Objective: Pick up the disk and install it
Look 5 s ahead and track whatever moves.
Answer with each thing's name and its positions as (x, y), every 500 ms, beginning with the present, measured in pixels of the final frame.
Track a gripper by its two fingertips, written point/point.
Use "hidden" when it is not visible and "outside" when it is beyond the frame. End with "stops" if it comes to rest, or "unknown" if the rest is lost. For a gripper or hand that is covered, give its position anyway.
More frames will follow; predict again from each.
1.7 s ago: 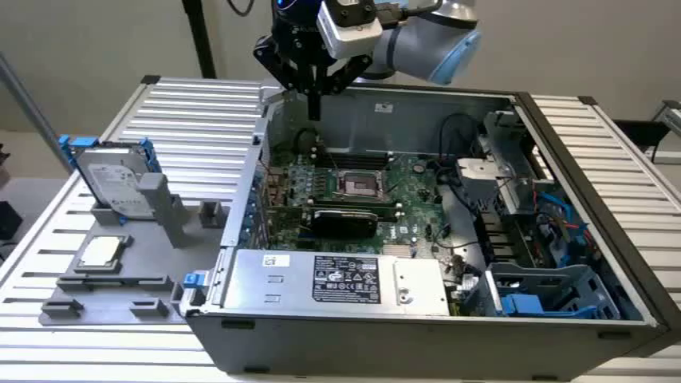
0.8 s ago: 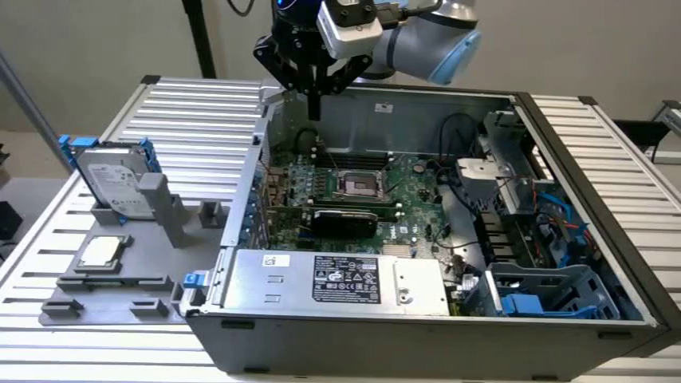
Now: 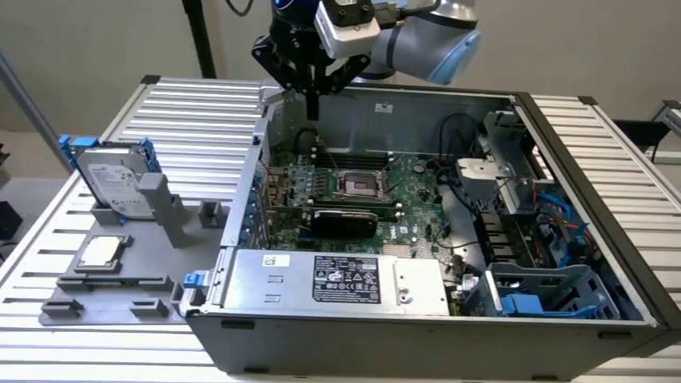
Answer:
gripper: (317, 115)/(317, 115) (303, 114)/(302, 114) (284, 114)/(284, 114) (266, 113)/(266, 113) (247, 113)/(247, 113) (228, 112)/(228, 112) (209, 112)/(209, 112) (190, 111)/(190, 111) (171, 111)/(171, 111) (152, 111)/(152, 111) (134, 111)/(133, 111)

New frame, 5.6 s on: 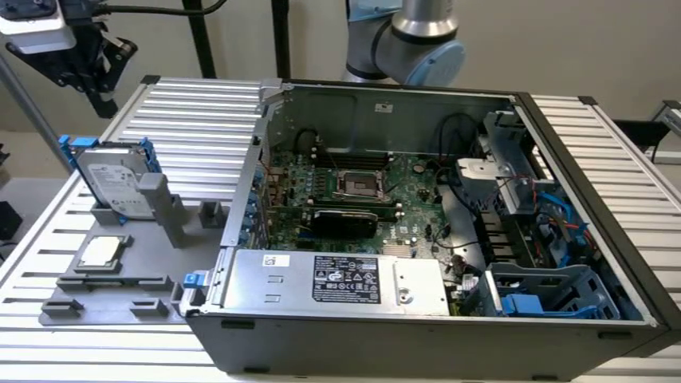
gripper: (112, 111)/(111, 111) (95, 110)/(95, 110) (79, 109)/(78, 109) (66, 108)/(66, 108) (66, 108)/(66, 108) (66, 108)/(66, 108) (66, 108)/(66, 108) (73, 108)/(73, 108) stops

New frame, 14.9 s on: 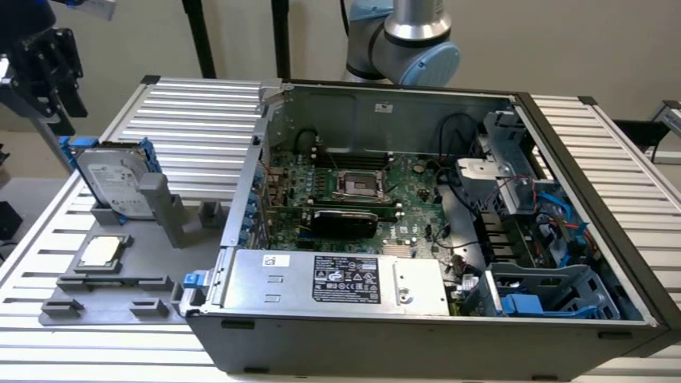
gripper: (78, 116)/(70, 128) (80, 111)/(66, 131) (83, 116)/(69, 136) (86, 121)/(73, 142) (89, 126)/(76, 147) (92, 131)/(79, 152) (95, 136)/(83, 157) (98, 141)/(86, 162) (100, 146)/(88, 167) stops

